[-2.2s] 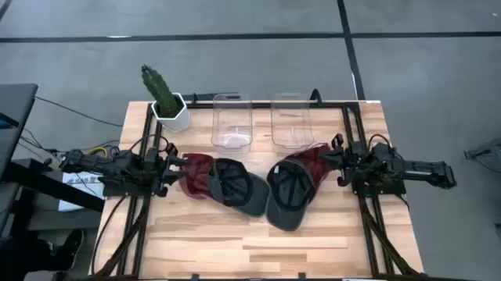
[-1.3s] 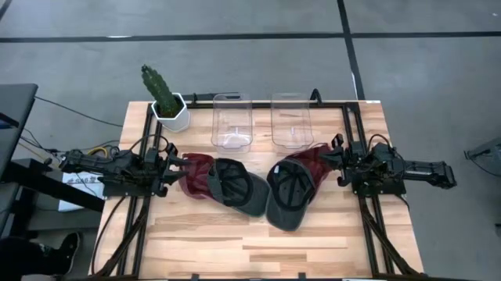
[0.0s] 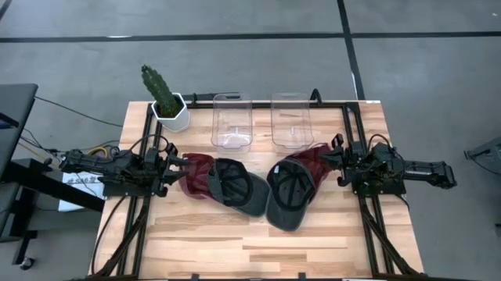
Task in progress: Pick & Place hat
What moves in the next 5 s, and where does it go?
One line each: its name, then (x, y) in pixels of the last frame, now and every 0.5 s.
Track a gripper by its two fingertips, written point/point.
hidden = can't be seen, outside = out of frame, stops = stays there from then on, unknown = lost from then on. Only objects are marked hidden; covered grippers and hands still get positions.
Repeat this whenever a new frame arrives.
robot's left gripper: (191, 164)/(189, 172) (191, 164)/(189, 172) (191, 164)/(189, 172) (197, 167)/(196, 176) (208, 170)/(208, 178) stops
robot's right gripper: (316, 156)/(316, 156) (316, 156)/(316, 156) (317, 156)/(317, 156) (320, 153)/(320, 153) (312, 166)/(312, 166) (306, 179)/(306, 179) (306, 203)/(306, 203) (308, 213)/(308, 213) (310, 219)/(310, 219) (304, 213)/(304, 213) (305, 215)/(303, 211)

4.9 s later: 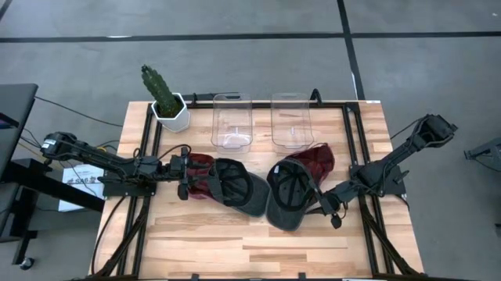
dark gray baseball cap: (290, 194) (290, 194) (290, 192) (292, 189) (286, 192) (278, 182) (273, 171) (269, 172) (259, 178) stops
robot's left gripper: (209, 168)/(209, 176) (209, 168)/(209, 176) (209, 168)/(209, 176) (209, 168)/(209, 176) (209, 168)/(209, 176) (209, 167)/(209, 175) (207, 164)/(207, 173) (209, 163)/(208, 172) (227, 166)/(227, 176) (229, 171)/(229, 180) (227, 175)/(227, 184)
robot's right gripper: (305, 214)/(303, 211) (306, 212)/(302, 207) (305, 211)/(302, 206) (305, 208)/(304, 207) (298, 209)/(298, 209) (289, 201)/(289, 201) (283, 186)/(283, 186) (281, 183)/(281, 183) (267, 189)/(267, 189) (266, 190)/(266, 190) (269, 193)/(269, 193)

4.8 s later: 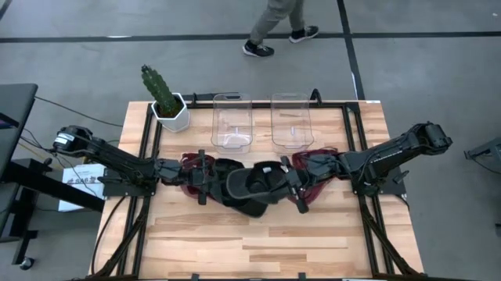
dark gray baseball cap: (258, 183) (258, 179) (258, 176) (258, 177) (258, 177) (258, 175) (255, 170) (253, 167) (250, 164) (248, 154) (249, 150)
robot's left gripper: (228, 172)/(228, 181) (227, 177)/(226, 186) (227, 172)/(228, 181) (231, 170)/(232, 179) (241, 173)/(241, 180) (241, 177)/(241, 177) (229, 169)/(229, 170) (223, 166)/(223, 166) (224, 167)/(224, 168) (224, 165)/(224, 165) (214, 155)/(214, 155)
robot's right gripper: (269, 193)/(269, 193) (267, 187)/(267, 187) (267, 185)/(267, 185) (266, 184)/(266, 184) (266, 185)/(266, 184) (265, 182)/(265, 179) (278, 173)/(277, 170) (282, 162)/(282, 159) (273, 162)/(273, 151) (292, 119)/(301, 108) (303, 104)/(304, 104)

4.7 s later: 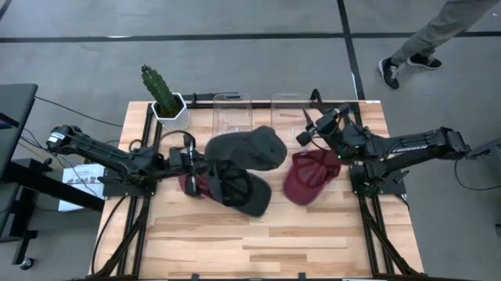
dark gray baseball cap: (248, 149) (250, 151) (251, 152) (252, 154) (255, 154) (258, 156) (259, 158) (258, 150) (258, 141) (258, 144) (259, 155)
robot's left gripper: (219, 159)/(219, 159) (216, 156)/(216, 156) (228, 158)/(228, 158) (229, 157)/(229, 157) (233, 156)/(233, 156) (233, 161)/(233, 161) (234, 162)/(234, 162) (234, 154)/(234, 155) (234, 146)/(234, 146) (234, 150)/(234, 150) (234, 161)/(234, 161)
robot's right gripper: (302, 108)/(310, 102) (297, 102)/(298, 101) (261, 113)/(261, 113) (264, 133)/(264, 133) (261, 129)/(262, 127) (263, 124)/(268, 115) (284, 101)/(291, 94) (311, 103)/(318, 97) (297, 145)/(300, 139) (294, 172)/(294, 163) (289, 181)/(289, 166)

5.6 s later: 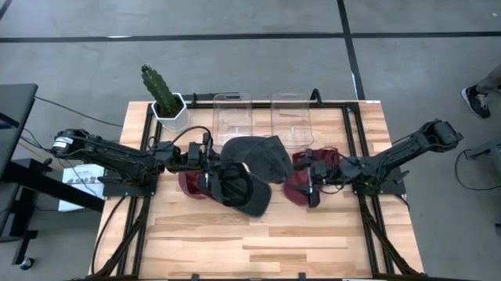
dark gray baseball cap: (259, 158) (259, 153) (258, 155) (259, 158) (282, 168) (303, 190) (292, 203) (289, 216) (285, 220) (279, 215) (279, 219)
robot's left gripper: (234, 160)/(234, 160) (234, 155)/(234, 156) (234, 156)/(234, 159) (236, 158)/(236, 168) (235, 152)/(236, 161) (236, 161)/(234, 171) (242, 175)/(237, 184) (265, 180)/(260, 189) (266, 187)/(261, 196) (265, 190)/(259, 198) (262, 196)/(255, 203)
robot's right gripper: (284, 186)/(283, 171) (282, 181)/(282, 167) (279, 169)/(280, 168) (279, 169)/(279, 169) (298, 164)/(298, 163) (302, 186)/(302, 186) (298, 205)/(298, 204) (298, 220)/(297, 219) (292, 226)/(291, 225) stops

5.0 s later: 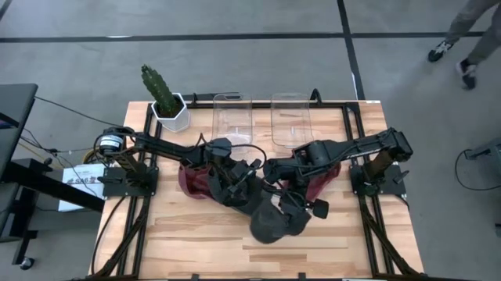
dark gray baseball cap: (279, 219) (272, 201) (275, 208) (282, 206) (276, 196) (276, 187) (278, 181) (274, 178) (268, 176) (265, 175) (262, 174)
robot's left gripper: (262, 196)/(255, 203) (259, 202)/(251, 209) (261, 197)/(254, 204) (266, 190)/(260, 198) (265, 197)/(258, 205) (263, 198)/(263, 198) (264, 186)/(264, 186) (263, 189)/(263, 189) (253, 189)/(253, 190) (246, 186)/(246, 186) (249, 185)/(249, 185)
robot's right gripper: (290, 227)/(289, 226) (277, 205)/(276, 204) (287, 207)/(286, 207) (290, 204)/(289, 203) (282, 188)/(282, 188) (282, 193)/(280, 190) (291, 202)/(285, 195) (289, 198)/(281, 186) (288, 197)/(280, 185) (285, 176)/(280, 163) (286, 107)/(287, 106)

